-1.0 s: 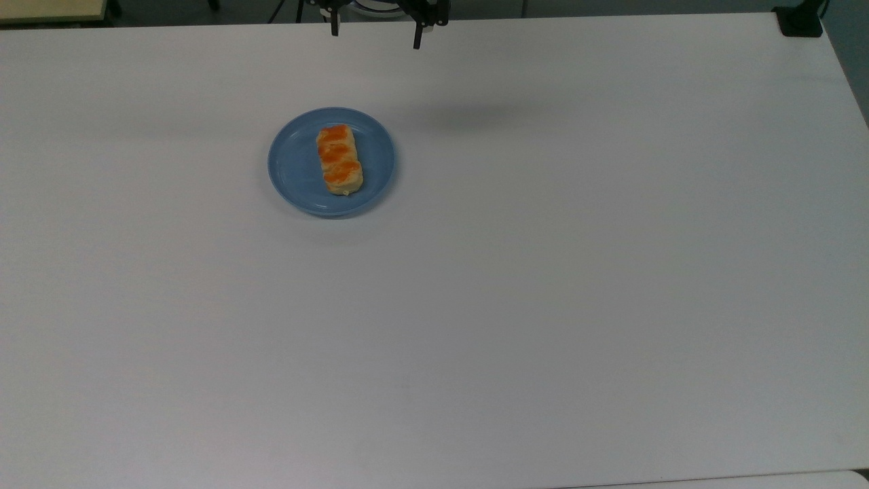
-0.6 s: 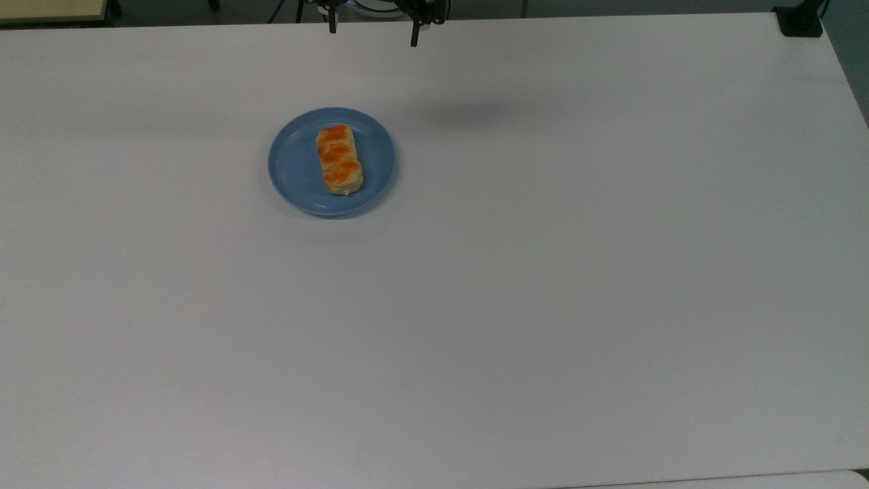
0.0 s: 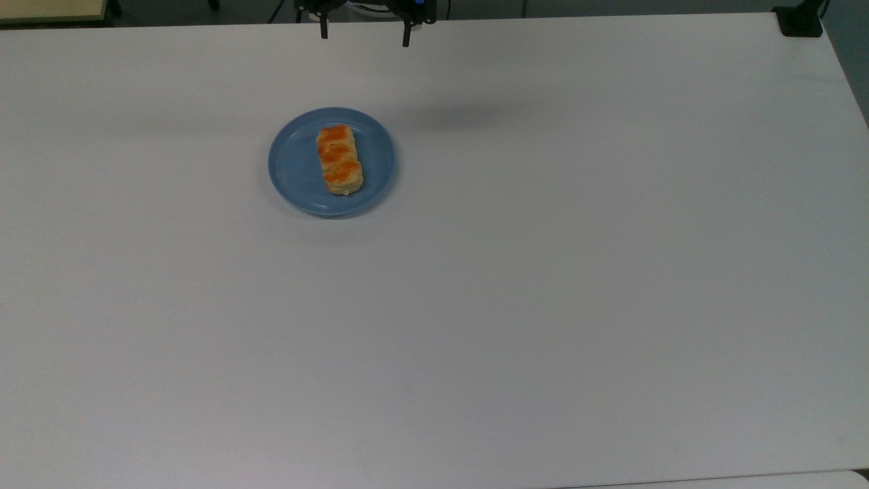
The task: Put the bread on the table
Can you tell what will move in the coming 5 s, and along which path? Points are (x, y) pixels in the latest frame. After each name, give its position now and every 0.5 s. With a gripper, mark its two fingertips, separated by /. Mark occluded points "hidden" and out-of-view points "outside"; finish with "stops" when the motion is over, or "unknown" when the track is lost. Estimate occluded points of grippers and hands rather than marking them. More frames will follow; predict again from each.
golden bread loaf: (339, 160) (339, 160) (339, 160) (339, 160) (338, 162) (332, 183) (331, 248) (334, 286) stops
gripper: (331, 32)/(403, 41) (306, 78)/(373, 77) (287, 142)/(346, 137) (309, 156)/(363, 148) (324, 156)/(349, 152) (320, 165)/(341, 163) (317, 251)/(341, 251) (313, 267)/(354, 268) (301, 244)/(369, 250) (305, 96)/(382, 105) (311, 46)/(385, 55)

